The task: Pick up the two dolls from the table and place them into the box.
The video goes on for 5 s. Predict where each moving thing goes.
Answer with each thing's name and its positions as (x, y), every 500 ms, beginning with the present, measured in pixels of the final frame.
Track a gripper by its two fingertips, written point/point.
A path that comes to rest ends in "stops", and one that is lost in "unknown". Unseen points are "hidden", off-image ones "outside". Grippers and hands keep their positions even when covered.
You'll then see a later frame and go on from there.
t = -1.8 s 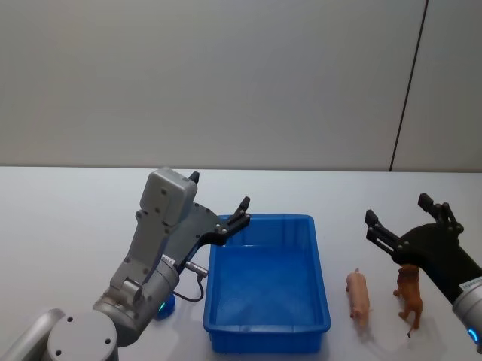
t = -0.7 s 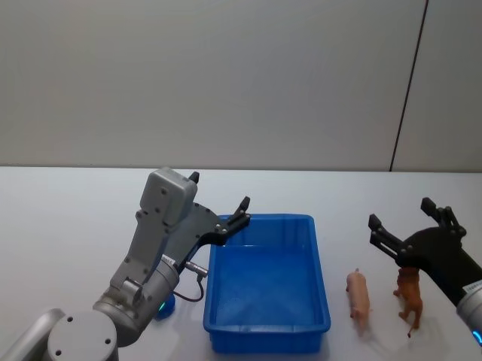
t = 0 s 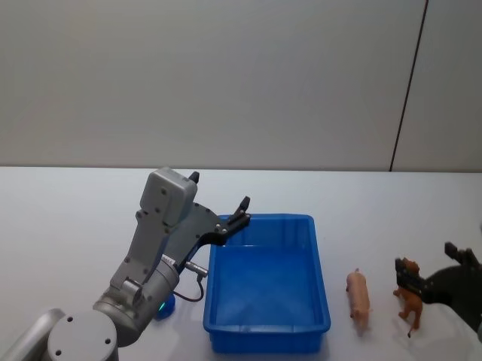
brown toy lion: (409, 293) (409, 293) (409, 293) (410, 289) (405, 269) (381, 236) (324, 230) (247, 290) (242, 291) (236, 291) (235, 291)
robot's right gripper: (399, 265)/(446, 249) (400, 292)/(445, 277) (393, 307)/(433, 295) (402, 308)/(423, 303) (404, 289)/(417, 286) (379, 257)/(391, 252) (324, 253)/(335, 246) (272, 271)/(293, 256) (277, 270)/(315, 244) (321, 272)/(362, 252) (342, 292)/(383, 276)

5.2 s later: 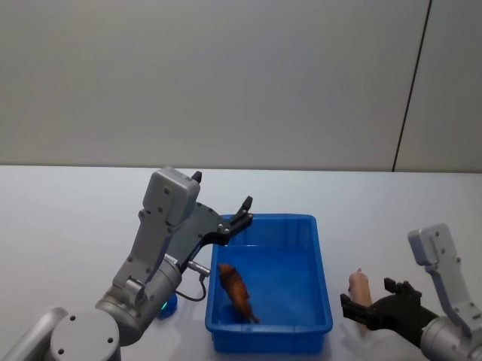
pink toy pig: (359, 298) (359, 298) (361, 294) (364, 273) (340, 245) (292, 285) (281, 291) stops
robot's left gripper: (201, 188)/(246, 212) (201, 188)/(246, 212) (201, 188)/(246, 212) (201, 188)/(246, 212) (201, 188)/(246, 212) (201, 188)/(246, 212) (201, 188)/(246, 212) (201, 188)/(246, 212) (195, 190)/(241, 214) (164, 214)/(210, 236) (142, 252)/(186, 273)
robot's right gripper: (342, 300)/(383, 284) (341, 310)/(378, 297) (353, 306)/(371, 300) (356, 285)/(372, 280) (331, 259)/(346, 252) (292, 254)/(312, 244) (280, 256)/(317, 237) (316, 260)/(356, 239) (344, 267)/(384, 245) (351, 269)/(392, 247) (353, 269)/(394, 247)

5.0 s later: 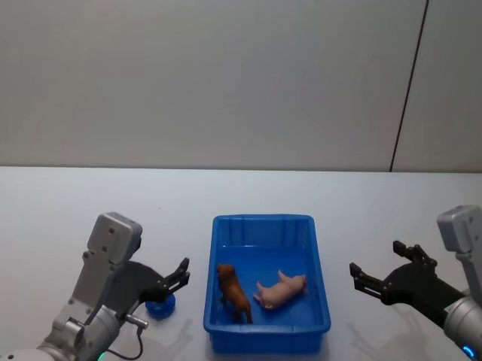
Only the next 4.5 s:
round blue toy: (160, 302) (160, 302) (160, 302) (160, 302) (167, 306) (171, 304) (181, 261) (205, 237) (229, 257) (248, 273)
robot's left gripper: (142, 252)/(186, 273) (136, 271)/(177, 293) (141, 280)/(179, 303) (157, 291)/(181, 307) (168, 302)/(178, 309) (171, 299)/(178, 304) (177, 257)/(182, 261) (213, 218)/(220, 224) (233, 197)/(257, 217) (223, 186)/(262, 215)

